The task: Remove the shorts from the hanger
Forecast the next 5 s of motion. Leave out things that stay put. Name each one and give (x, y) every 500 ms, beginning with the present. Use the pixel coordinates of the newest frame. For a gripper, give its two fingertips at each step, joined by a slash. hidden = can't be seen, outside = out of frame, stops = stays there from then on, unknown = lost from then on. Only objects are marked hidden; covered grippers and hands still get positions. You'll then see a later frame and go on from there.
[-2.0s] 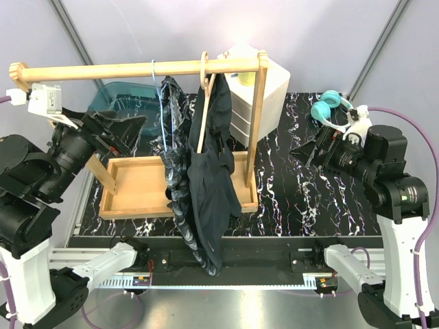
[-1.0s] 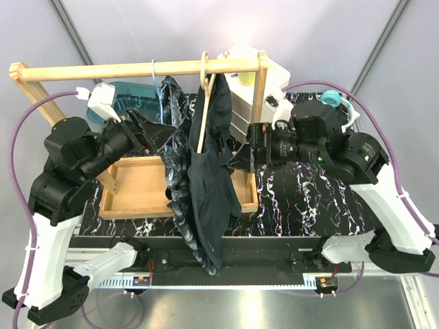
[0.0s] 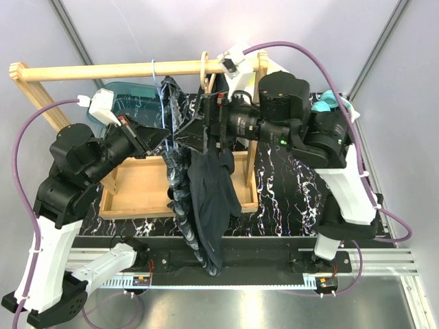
black patterned shorts: (182, 172) (184, 172) (184, 172) (180, 173) (173, 175) (167, 181) (168, 186) (161, 187) (146, 187) (162, 190) (171, 190)
blue wire hanger: (166, 110) (169, 110) (169, 110) (164, 110) (152, 115) (137, 132) (137, 138) (133, 141) (132, 145) (151, 150) (159, 150)
robot's left gripper: (169, 129)/(169, 129) (170, 128)/(171, 128) (172, 124)/(179, 122) (178, 124)/(178, 124) (164, 128)/(164, 128) (148, 149)/(148, 149) (150, 152)/(150, 152) (149, 153)/(149, 153) (121, 162)/(136, 160) (114, 153)/(130, 145) (127, 140)/(129, 139)
robot's right gripper: (175, 137)/(197, 127) (164, 136)/(187, 124) (163, 138)/(186, 125) (161, 138)/(184, 125) (151, 136)/(174, 124) (134, 139)/(156, 128) (122, 146)/(141, 137) (117, 141)/(127, 137) (127, 148)/(127, 148) (149, 148)/(149, 148) (161, 150)/(161, 150)

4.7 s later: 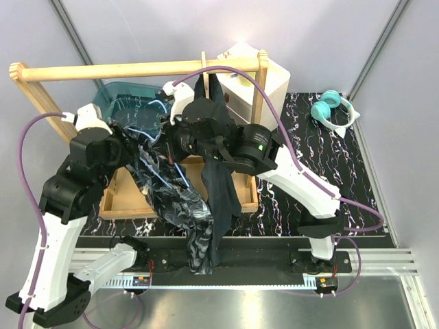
black patterned shorts: (169, 189) (172, 191) (176, 193) (180, 195) (179, 197) (179, 200) stops
blue wire hanger: (158, 149) (160, 151) (164, 146) (167, 135) (165, 130) (166, 135) (169, 135) (170, 137) (176, 140) (182, 135) (187, 128)
robot's left gripper: (122, 147)/(135, 141) (127, 137)/(127, 137) (108, 128)/(108, 128) (145, 151)/(145, 151) (146, 147)/(157, 138) (143, 151)/(155, 149) (171, 143)/(180, 146) (191, 147)/(197, 149) (197, 150)/(197, 150) (202, 148)/(202, 148) (206, 130)/(206, 130)
robot's right gripper: (155, 147)/(155, 147) (166, 153)/(166, 153) (180, 156)/(180, 156) (179, 133)/(179, 133) (164, 115)/(164, 115) (168, 121)/(168, 121) (171, 121)/(171, 121) (170, 122)/(170, 122) (169, 127)/(187, 121) (198, 130)/(223, 116) (207, 125)/(232, 111)

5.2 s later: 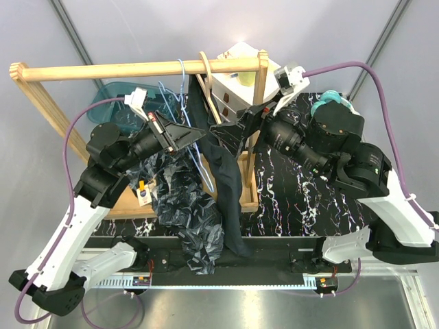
black patterned shorts: (180, 201) (180, 201) (180, 201) (180, 201) (178, 199) (162, 192) (159, 188) (159, 188) (159, 189) (159, 190) (159, 184)
blue wire hanger: (187, 130) (195, 122) (189, 126) (193, 123) (197, 123) (190, 125) (191, 124) (190, 126) (193, 124) stops
robot's left gripper: (205, 131)/(205, 131) (160, 161)/(170, 157) (158, 211)/(174, 192) (164, 229)/(178, 209) (173, 218)/(174, 216) (153, 179)/(153, 178) (136, 161)/(151, 142) (138, 183)/(157, 166) (152, 169)/(171, 154) (152, 172)/(168, 161) (161, 160)/(161, 160)
robot's right gripper: (212, 127)/(237, 112) (210, 129)/(235, 114) (221, 129)/(246, 115) (223, 129)/(248, 115) (219, 128)/(245, 115) (219, 127)/(245, 114) (224, 129)/(252, 116) (234, 133)/(261, 120) (238, 132)/(265, 120) (249, 130)/(279, 120) (247, 131)/(277, 120)

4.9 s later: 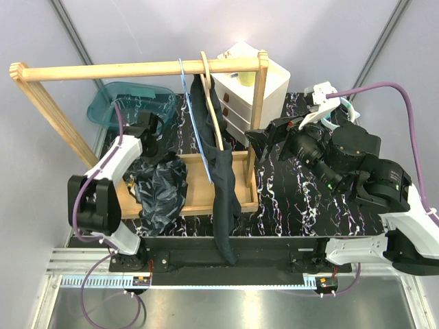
black patterned shorts: (158, 189) (165, 142) (161, 95) (147, 57) (130, 79) (133, 96) (135, 101) (137, 104) stops
blue wire hanger: (195, 122) (193, 124) (191, 124) (190, 125) (187, 126) (188, 124) (191, 125) stops
robot's left gripper: (161, 164)/(161, 164) (164, 103)/(164, 103) (145, 48)/(145, 48) (120, 14)/(120, 14) (111, 36)/(111, 36) (123, 68)/(123, 68) (123, 81)/(123, 81) (119, 88)/(127, 75) (122, 82)/(130, 70) (139, 107)/(142, 105) (130, 112)/(137, 108)
robot's right gripper: (247, 131)/(277, 120) (250, 128)/(280, 115) (255, 115)/(289, 103) (250, 108)/(286, 96) (242, 110)/(278, 95) (239, 110)/(275, 96) (242, 109)/(277, 98) (243, 107)/(278, 96) (242, 110)/(277, 97) (243, 112)/(276, 101) (245, 114)/(278, 104)

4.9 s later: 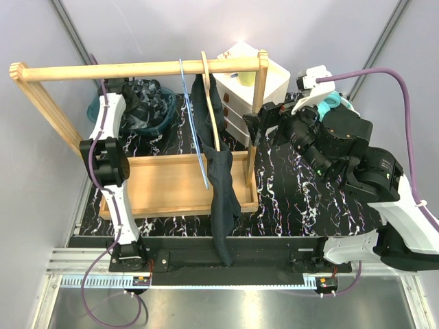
dark grey shorts: (219, 167) (219, 167) (219, 167) (219, 167) (219, 167) (218, 166) (215, 164) (221, 161) (235, 166) (240, 193) (236, 206)
wooden hanger: (210, 103) (210, 103) (210, 103) (210, 103) (210, 103) (208, 104) (204, 107) (214, 105) (234, 116) (245, 154) (229, 169)
robot's left gripper: (130, 110)/(135, 107) (138, 114)/(150, 108) (146, 104)/(160, 94) (164, 161)/(176, 154) (165, 174)/(175, 166) (164, 173)/(175, 165) (164, 177)/(175, 169) (164, 177)/(176, 170) (165, 178)/(176, 171) (166, 179)/(178, 171) (180, 179)/(188, 169)
robot's right gripper: (245, 114)/(278, 104) (241, 113)/(275, 103) (234, 125)/(265, 116) (217, 121)/(245, 112) (200, 130)/(221, 123) (200, 127)/(216, 123) (208, 123)/(208, 123) (219, 120)/(220, 120) (241, 133)/(242, 133) (254, 169)/(255, 168) (228, 188)/(229, 188)

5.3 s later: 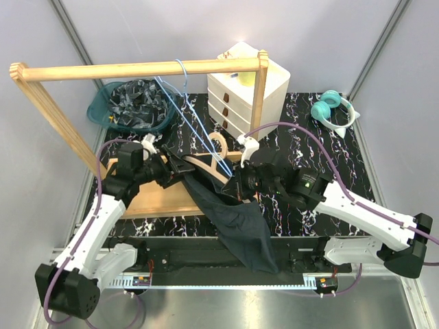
dark grey shorts: (233, 212) (231, 211) (235, 213) (238, 213) (238, 216) (233, 218) (231, 217) (230, 217) (225, 216) (211, 212) (184, 204)
wooden hanger: (218, 176) (219, 180) (228, 174) (236, 164) (231, 151) (229, 143) (239, 129) (228, 110) (214, 110) (222, 112) (233, 119)
robot's left gripper: (184, 176)/(193, 168) (185, 162)/(185, 162) (187, 168)/(187, 168) (190, 172)/(190, 172) (201, 187)/(201, 187) (202, 184)/(202, 184) (201, 183)/(201, 183) (199, 181)/(199, 181) (190, 183)/(190, 183) (166, 168)/(166, 168) (143, 147)/(143, 147)
robot's right gripper: (224, 190)/(225, 190) (229, 196)/(230, 196) (250, 204)/(250, 204) (257, 196)/(257, 196) (242, 167)/(242, 167) (235, 155)/(236, 154) (259, 150)/(259, 150) (231, 122)/(232, 122) (217, 124)/(218, 124) (216, 141)/(243, 132) (256, 137)/(285, 131)

